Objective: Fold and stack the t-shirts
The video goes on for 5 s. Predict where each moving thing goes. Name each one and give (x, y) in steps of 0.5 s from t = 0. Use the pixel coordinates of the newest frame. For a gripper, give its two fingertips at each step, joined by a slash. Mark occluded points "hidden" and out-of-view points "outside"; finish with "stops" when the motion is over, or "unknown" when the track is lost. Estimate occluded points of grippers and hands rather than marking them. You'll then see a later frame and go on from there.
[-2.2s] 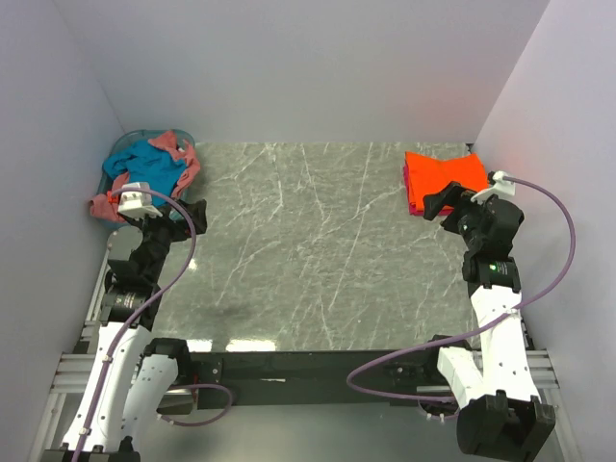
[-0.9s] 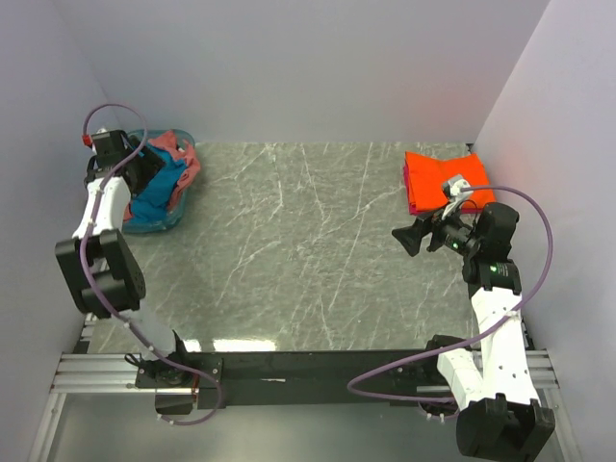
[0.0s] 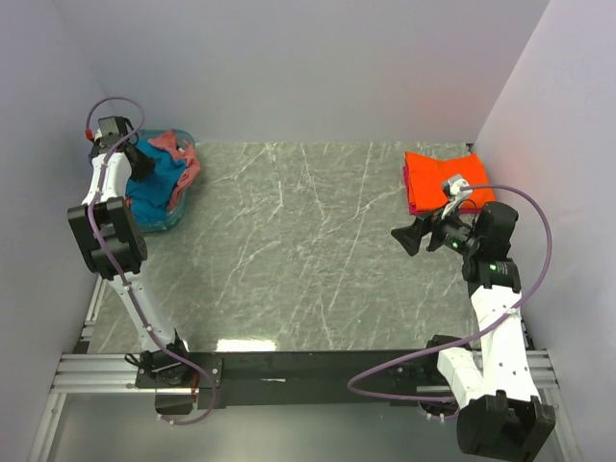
teal t-shirt: (147, 177) (148, 177) (152, 166) (188, 150) (265, 168) (305, 218) (308, 242) stops
robot's left gripper: (147, 176)/(152, 171) (150, 169)/(150, 169) (137, 129)/(137, 129) (163, 41)/(163, 41) (230, 32)/(230, 32) (312, 164)/(312, 164) (265, 209)/(293, 210) (222, 212)/(257, 216) (209, 224)/(245, 228) stops
robot's right gripper: (393, 230)/(416, 216) (393, 230)/(416, 216) (392, 230)/(416, 216) (392, 230)/(415, 216) (393, 230)/(417, 216) (395, 229)/(419, 215) (395, 229)/(419, 215) (389, 232)/(409, 219) (342, 204)/(354, 199) (317, 212)/(327, 209) (324, 212)/(324, 212)

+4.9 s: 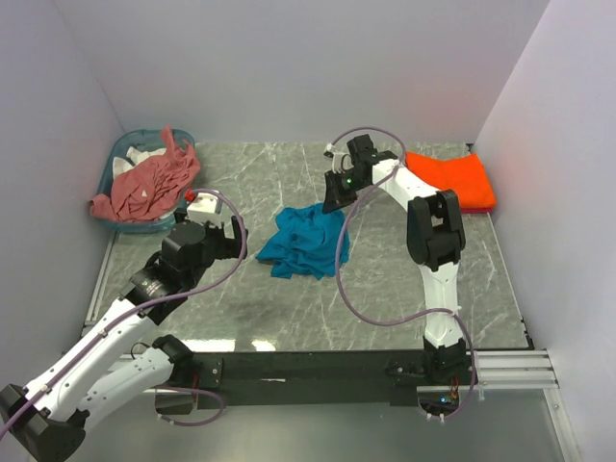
teal t-shirt: (308, 242) (312, 231) (319, 222) (322, 211) (326, 200) (340, 180) (361, 199) (353, 194) (367, 161) (326, 244) (326, 244)
robot's left gripper: (210, 224)/(246, 230) (240, 224)/(272, 227) (267, 201)/(293, 204) (291, 201)/(300, 204) (287, 156)/(287, 156) (250, 122)/(250, 122) (264, 141)/(264, 141) (316, 79)/(316, 79) (268, 113)/(268, 113) (218, 217)/(243, 206) (235, 235)/(258, 226)
robot's right gripper: (323, 213)/(323, 213) (333, 174)/(333, 174) (341, 166)/(341, 166) (344, 167)/(344, 167) (364, 152)/(364, 152) (434, 95)/(434, 95) (434, 124)/(434, 124) (409, 83)/(409, 83) (377, 157)/(377, 157) (289, 305)/(288, 277) (321, 260)/(329, 246)

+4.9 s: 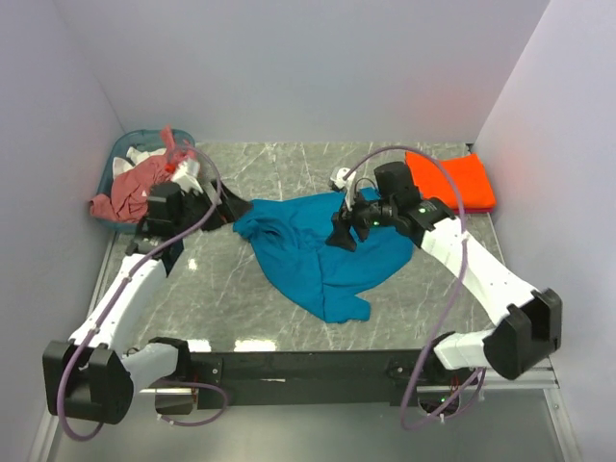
teal t-shirt: (326, 244) (326, 244) (326, 244) (325, 246) (317, 254) (308, 264) stops
robot's left gripper: (229, 213)/(252, 205) (199, 212)/(230, 210) (188, 230)/(221, 229) (188, 229)/(221, 227) (179, 228)/(213, 225) (208, 242)/(233, 233) (238, 263)/(257, 251) (223, 239)/(247, 226) (214, 232)/(240, 220) (184, 222)/(217, 215) (182, 227)/(216, 221)
robot's right gripper: (324, 243)/(332, 224) (310, 273)/(320, 265) (307, 277)/(317, 269) (307, 274)/(307, 274) (248, 315)/(248, 312) (299, 267)/(299, 253) (368, 255)/(375, 242) (382, 242)/(393, 234) (404, 240)/(413, 239) (398, 239)/(405, 240) (391, 240)/(391, 240)

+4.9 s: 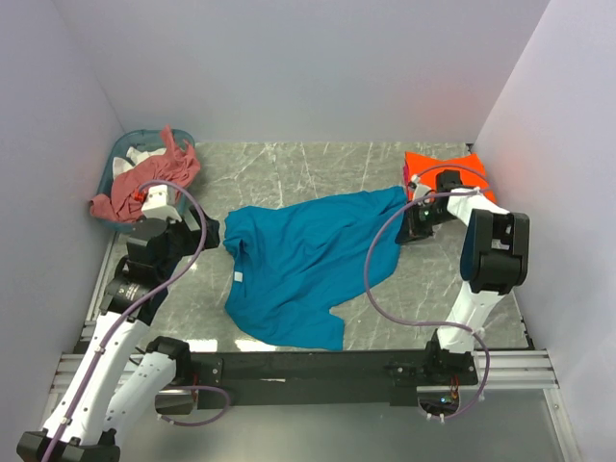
robot's right gripper: (395, 241)/(396, 241) (341, 237)/(345, 234) (375, 246)/(382, 243) (377, 249)/(386, 249) (377, 239)/(381, 239) (370, 200)/(374, 200) (372, 219)/(381, 218) (379, 222)/(388, 220) (379, 220)/(386, 219) (384, 224)/(384, 224) (398, 235)/(398, 235)

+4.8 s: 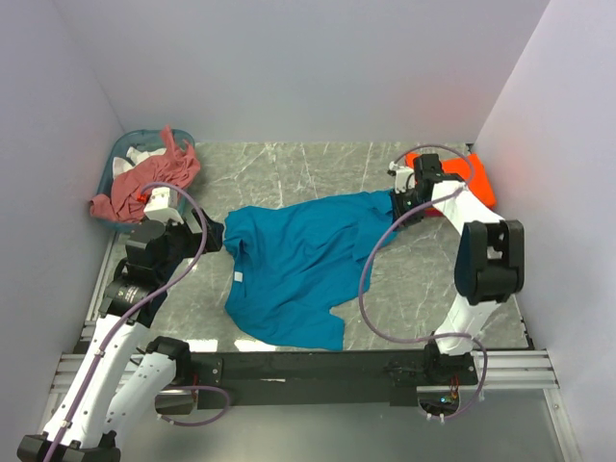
teal t-shirt: (304, 266) (315, 266) (326, 267) (335, 272) (340, 275) (340, 275) (340, 275) (340, 275) (340, 275) (346, 278) (348, 280)
robot's left gripper: (188, 229)/(221, 225) (189, 229)/(222, 225) (196, 229)/(228, 226) (211, 236)/(238, 226) (224, 239)/(241, 226) (225, 239)/(245, 225) (226, 243)/(244, 231) (236, 233)/(251, 223) (250, 225)/(250, 225) (295, 232)/(297, 232) (291, 254)/(313, 259)
robot's right gripper: (393, 229)/(393, 229) (420, 255)/(420, 255) (455, 292)/(455, 292) (467, 312)/(467, 312) (464, 309)/(472, 305) (436, 271)/(447, 265) (384, 249)/(392, 242) stops

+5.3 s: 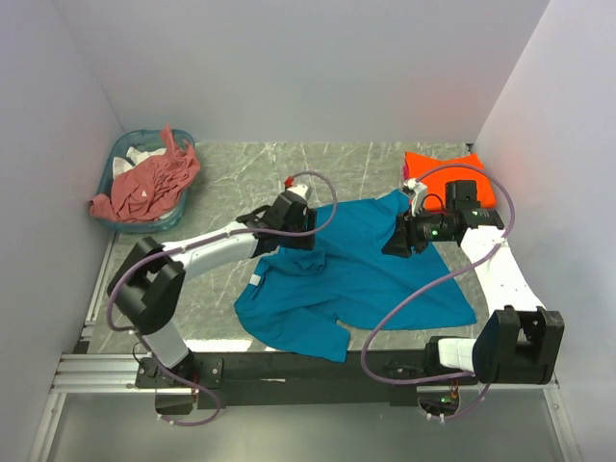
teal t-shirt: (349, 280) (349, 280) (349, 280) (349, 280) (349, 280) (332, 264) (315, 250) stops
robot's left gripper: (293, 238)/(313, 241) (294, 256)/(311, 255) (293, 271)/(307, 268) (296, 265)/(301, 264) (290, 248)/(290, 248) (247, 174)/(247, 174) (231, 161)/(231, 161) (204, 152)/(231, 143) (162, 212)/(193, 199) (145, 226)/(178, 211) (142, 225)/(175, 209)
robot's right gripper: (382, 250)/(390, 244) (383, 250)/(390, 244) (382, 250)/(390, 244) (383, 251)/(391, 245) (383, 252)/(390, 246) (384, 251)/(391, 246) (391, 232)/(401, 226) (341, 288)/(342, 274) (298, 331)/(295, 316) (286, 339)/(286, 334) (271, 347)/(271, 347)

